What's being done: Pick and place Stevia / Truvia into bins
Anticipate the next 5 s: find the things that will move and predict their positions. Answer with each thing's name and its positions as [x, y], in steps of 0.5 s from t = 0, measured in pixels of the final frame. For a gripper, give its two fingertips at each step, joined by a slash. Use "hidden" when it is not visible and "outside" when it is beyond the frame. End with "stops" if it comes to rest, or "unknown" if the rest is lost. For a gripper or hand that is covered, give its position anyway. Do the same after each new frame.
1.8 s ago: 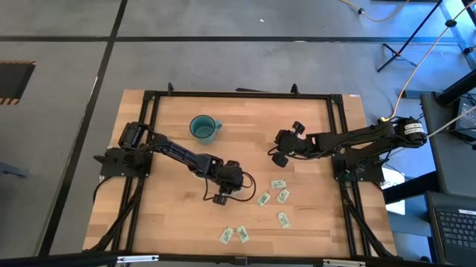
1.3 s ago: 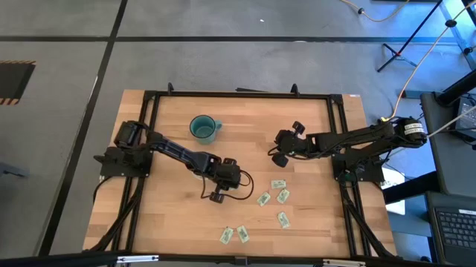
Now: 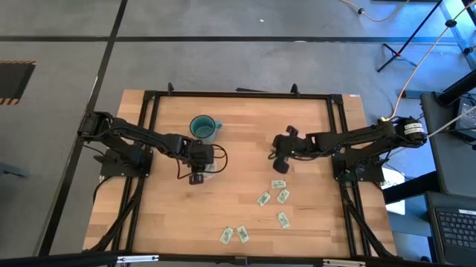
green and white sweetener packet: [278, 184] [278, 184] [278, 184] hidden hidden hidden hidden hidden hidden hidden [291, 145]
robot's left gripper: [205, 167]/[205, 168] [206, 159]/[206, 164] [205, 153]/[205, 157] stops
robot's right gripper: [271, 152]/[273, 147] [276, 177]/[276, 171] [283, 183]/[284, 179] [284, 185]/[284, 182] [284, 185]/[284, 184] [285, 166]/[285, 166] [294, 145]/[294, 145] [296, 144]/[297, 143] [295, 145]/[298, 142] [273, 173]/[273, 169] [280, 196]/[280, 191]

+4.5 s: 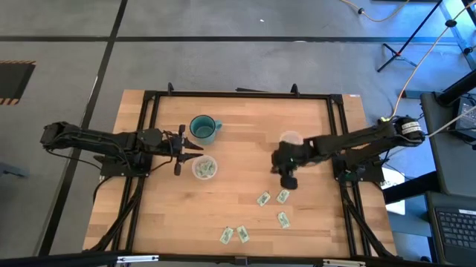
green and white sweetener packet: [283, 196] [283, 196] hidden hidden hidden hidden hidden hidden hidden hidden [292, 145]
robot's right gripper: [273, 173]/[273, 169] [280, 196]/[280, 191] [282, 199]/[283, 195] [282, 196]/[282, 196] [288, 165]/[289, 164] [291, 144]/[291, 144] [292, 143]/[292, 143] [291, 143]/[291, 143] [285, 154]/[286, 150] [269, 182]/[268, 179] [262, 199]/[262, 197]

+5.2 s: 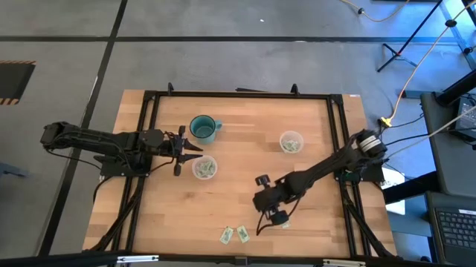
robot's right gripper: [261, 206]/[260, 203] [264, 209]/[262, 204] [264, 209]/[262, 201] [262, 207]/[260, 201] [262, 204]/[261, 202] [267, 195]/[267, 194] [282, 152]/[282, 151] [288, 139]/[288, 139] [289, 145]/[289, 144] [288, 146]/[290, 141] [278, 183]/[277, 176]

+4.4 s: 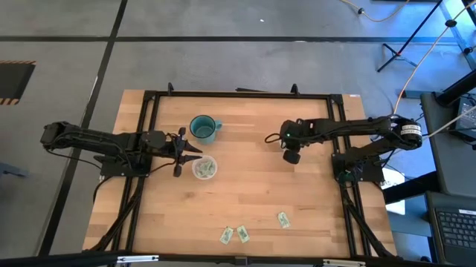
robot's right gripper: [287, 146]/[289, 142] [278, 175]/[277, 169] [279, 200]/[278, 194] [281, 214]/[280, 208] [281, 218]/[281, 213] [282, 215]/[281, 213] [283, 208]/[283, 208] [289, 157]/[289, 157] [292, 137]/[292, 136] stops

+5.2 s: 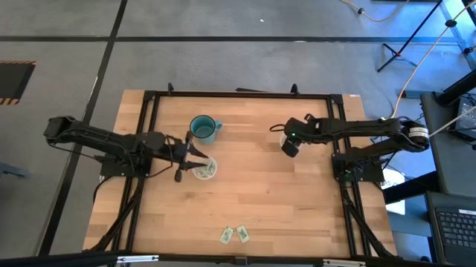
green and white sweetener packet: [226, 235] [226, 235] [226, 235] [226, 235] [226, 235] [225, 234] [219, 218] hidden hidden [208, 169] [206, 168]
robot's left gripper: [209, 158]/[207, 164] [222, 199]/[219, 205] [233, 223]/[229, 228] [232, 228]/[229, 232] [231, 227]/[228, 233] [230, 230]/[228, 232] [224, 221]/[224, 221] [206, 170]/[206, 170] [206, 161]/[206, 162] [208, 164]/[208, 169] [239, 198]/[237, 205]
robot's right gripper: [290, 137]/[293, 133] [288, 133]/[291, 130] [285, 132]/[288, 128] stops

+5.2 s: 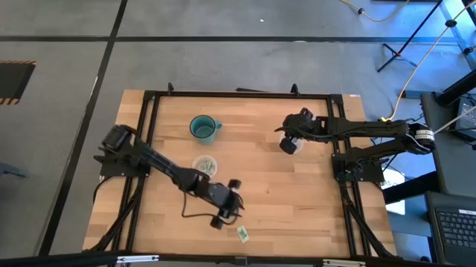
green and white sweetener packet: [242, 234] [242, 234] [243, 234] [245, 233] [245, 231] [244, 229] [239, 214] hidden [203, 170] stops
robot's left gripper: [243, 210]/[241, 216] [246, 227]/[244, 232] [243, 230]/[241, 234] [242, 229]/[242, 230] [242, 227]/[242, 227] [243, 225]/[243, 225] [236, 213]/[236, 213] [216, 176]/[216, 176] [206, 165]/[206, 165] [203, 166]/[204, 167] [207, 155]/[208, 157]

